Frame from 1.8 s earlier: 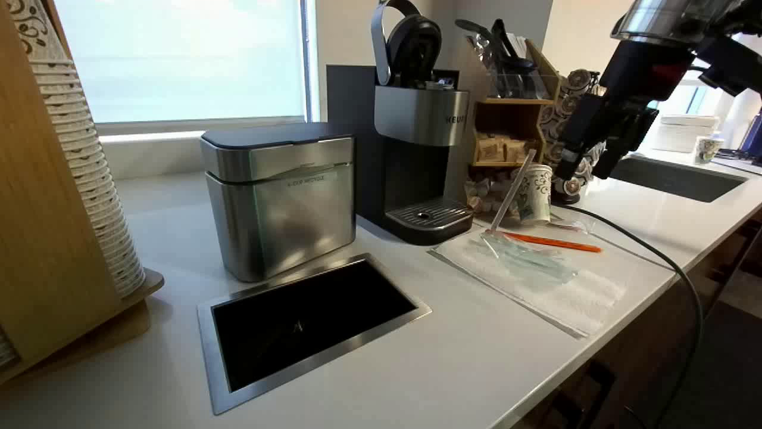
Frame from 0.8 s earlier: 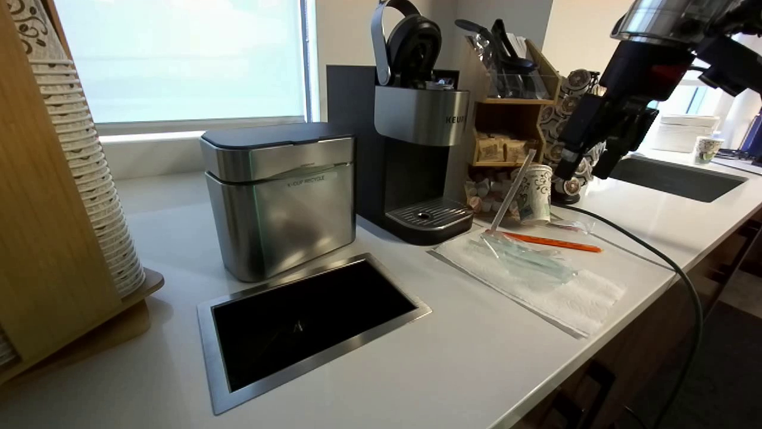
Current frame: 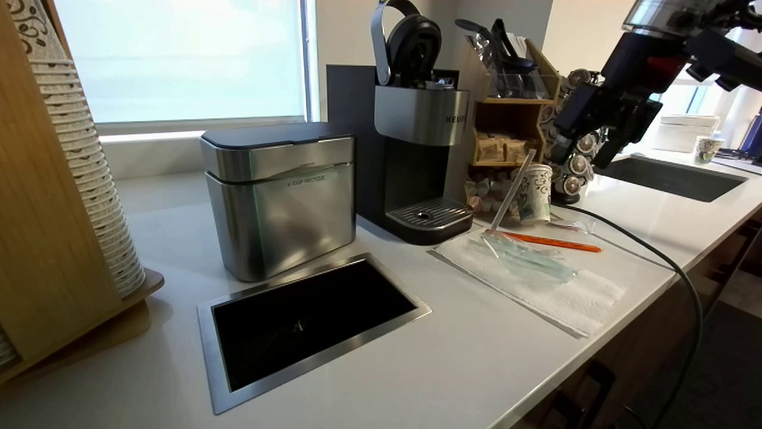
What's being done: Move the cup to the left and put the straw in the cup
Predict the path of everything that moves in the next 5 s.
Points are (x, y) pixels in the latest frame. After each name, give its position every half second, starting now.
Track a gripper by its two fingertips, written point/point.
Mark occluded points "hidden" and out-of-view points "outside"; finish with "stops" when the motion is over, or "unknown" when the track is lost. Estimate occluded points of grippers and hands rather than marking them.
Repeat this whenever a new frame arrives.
gripper: (595, 168)/(557, 166) (634, 138)/(589, 127) (639, 135)/(593, 118) (665, 141)/(617, 120) (664, 150)/(617, 129) (687, 155)/(638, 137) (664, 162)/(617, 142) (631, 172)/(591, 151) (630, 171)/(590, 150) (619, 168)/(582, 144) (610, 173)/(576, 149)

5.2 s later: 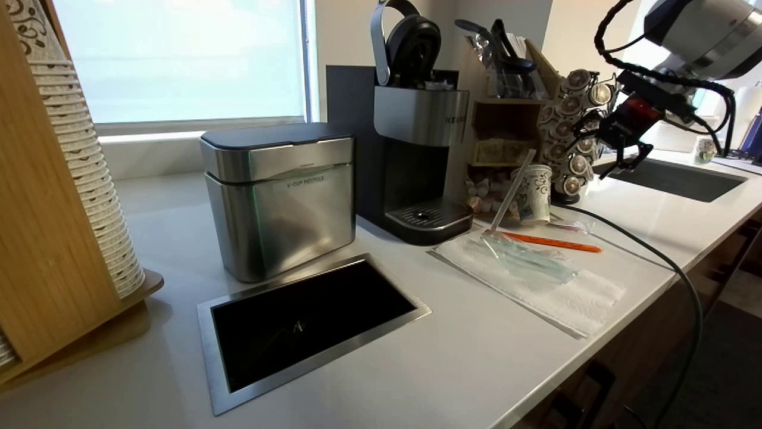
patterned paper cup: (533, 193) (533, 193) (533, 193) (535, 194) (541, 194) (575, 190) (594, 188) (588, 185) (559, 180) (530, 175) (502, 201)
white wrapped straw: (512, 192) (512, 192) (512, 192) (511, 192) (512, 194) (518, 213) (520, 222) stops
gripper: (600, 180)/(567, 157) (576, 191)/(545, 169) (566, 195)/(541, 178) (556, 189)/(549, 184) (563, 188)/(561, 186) (604, 181)/(602, 180) (631, 158)/(628, 157) (623, 185)/(620, 184) (600, 192)/(597, 192) (562, 156)/(560, 155) (528, 168)/(526, 168)

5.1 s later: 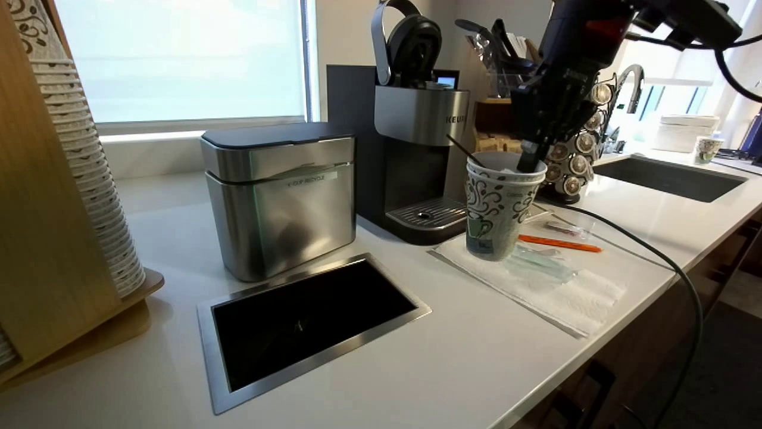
patterned paper cup: (499, 205) (484, 232) (477, 238) (471, 242) stops
gripper: (528, 172)/(526, 172) (510, 202)/(508, 202) (499, 218)/(497, 218) (487, 213)/(485, 213) (488, 217)/(478, 217) (499, 206)/(467, 205) (562, 170)/(522, 163) (637, 194)/(591, 184) (597, 191)/(556, 177) (589, 202)/(548, 188) (556, 225)/(519, 207)

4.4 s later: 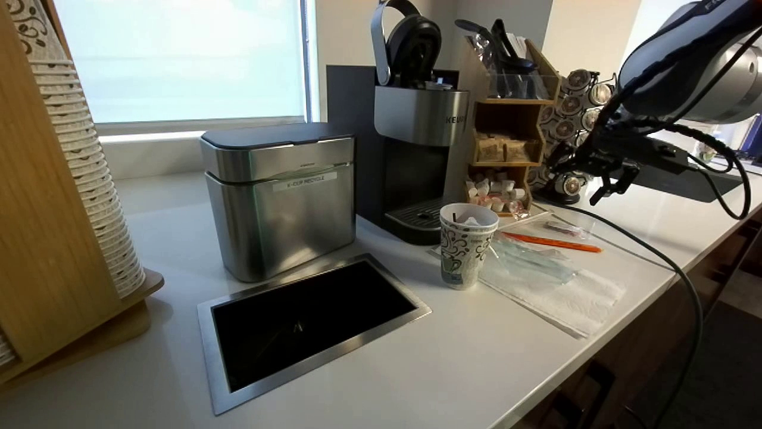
white wrapped straw: (520, 222) (520, 222) (520, 222) (520, 222) (520, 222) (520, 222) (520, 222) (514, 219) (527, 195) (546, 181) (565, 172)
gripper: (589, 203)/(548, 190) (566, 222)/(527, 205) (530, 223)/(498, 203) (520, 224)/(490, 205) (519, 224)/(494, 208) (518, 229)/(500, 219) (513, 227)/(509, 224) (508, 225)/(508, 225) (523, 198)/(522, 198) (566, 205)/(565, 205) (575, 189)/(575, 189)

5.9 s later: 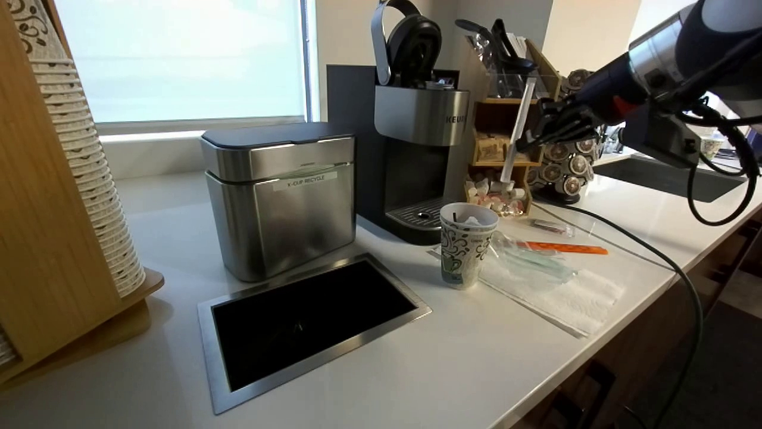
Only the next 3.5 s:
white wrapped straw: (519, 129) (509, 139) (494, 150) (477, 160) (458, 171) (425, 196) (400, 262) (397, 269)
gripper: (517, 148)/(516, 148) (512, 152)/(511, 152) (498, 171)/(497, 171) (475, 188)/(475, 188) (477, 196)/(476, 196) (474, 201)/(461, 213) (478, 187)/(448, 213) (482, 180)/(448, 203)

